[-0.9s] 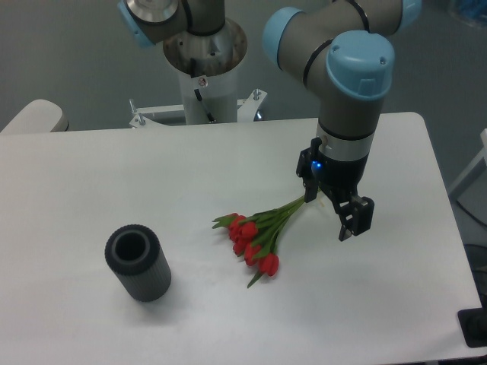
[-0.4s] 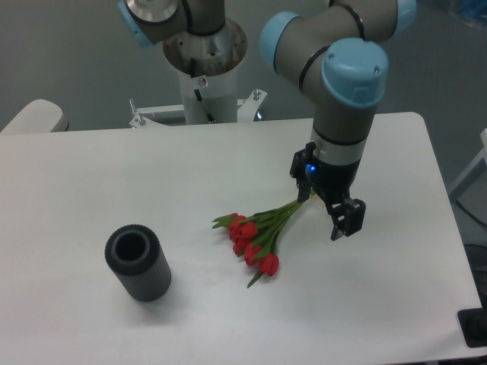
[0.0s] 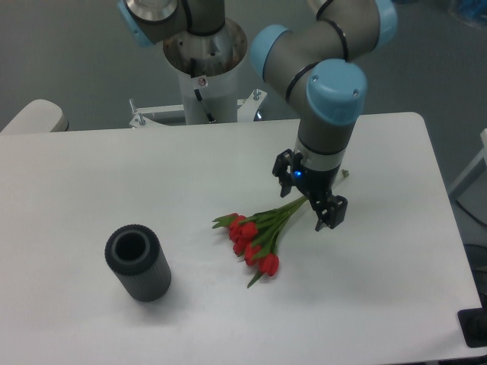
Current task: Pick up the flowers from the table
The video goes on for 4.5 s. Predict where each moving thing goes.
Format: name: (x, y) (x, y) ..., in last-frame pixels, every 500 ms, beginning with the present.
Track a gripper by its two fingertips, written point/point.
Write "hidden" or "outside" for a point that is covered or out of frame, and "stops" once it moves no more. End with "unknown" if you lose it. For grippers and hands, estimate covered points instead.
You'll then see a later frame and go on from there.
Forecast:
bunch of red tulips: (269, 227) (269, 227) (269, 227) (269, 227) (270, 228) (273, 231) (271, 237) (248, 249) (226, 260) (213, 267)
gripper: (320, 226)/(287, 194) (311, 219)/(279, 193) (307, 219)/(275, 197) (304, 221)/(271, 201) (294, 220)/(274, 207) (292, 220)/(283, 214) (299, 225)/(290, 219) (286, 250)/(276, 242) (244, 267)/(232, 258) (245, 262)/(233, 253)

